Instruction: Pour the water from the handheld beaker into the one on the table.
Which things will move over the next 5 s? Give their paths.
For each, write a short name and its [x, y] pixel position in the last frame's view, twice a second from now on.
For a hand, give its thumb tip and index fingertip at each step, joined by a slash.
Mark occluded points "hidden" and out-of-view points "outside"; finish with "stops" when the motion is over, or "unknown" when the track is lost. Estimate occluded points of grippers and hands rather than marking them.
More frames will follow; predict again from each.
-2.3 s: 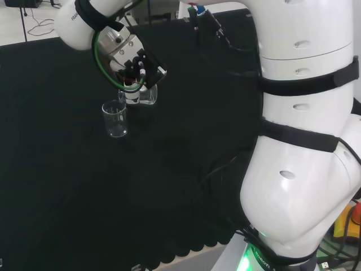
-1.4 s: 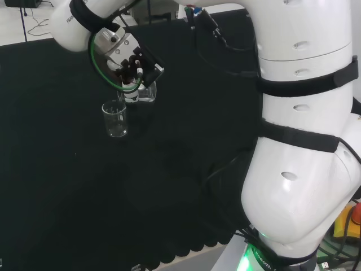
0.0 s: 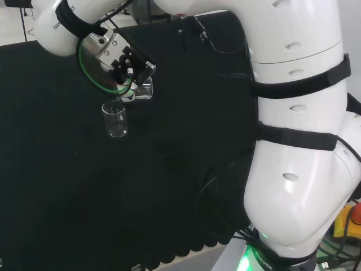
five-fingered robot hand: [130, 104]/[124, 78] [129, 104]/[123, 78] [128, 104]/[122, 78] [127, 104]/[120, 79] [125, 105]/[118, 79] [127, 104]/[120, 79] [129, 103]/[121, 78] [129, 102]/[122, 78] [127, 102]/[120, 78] [125, 103]/[117, 79] [123, 103]/[116, 79]

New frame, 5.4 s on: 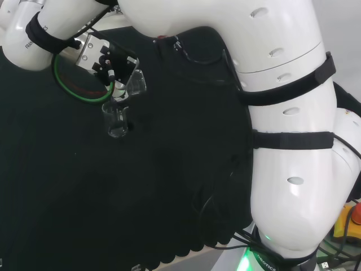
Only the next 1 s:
clear glass beaker: [127, 87] [127, 82] [126, 78]
five-fingered robot hand: [124, 104]/[116, 80] [122, 99]/[116, 73] [120, 95]/[116, 68]

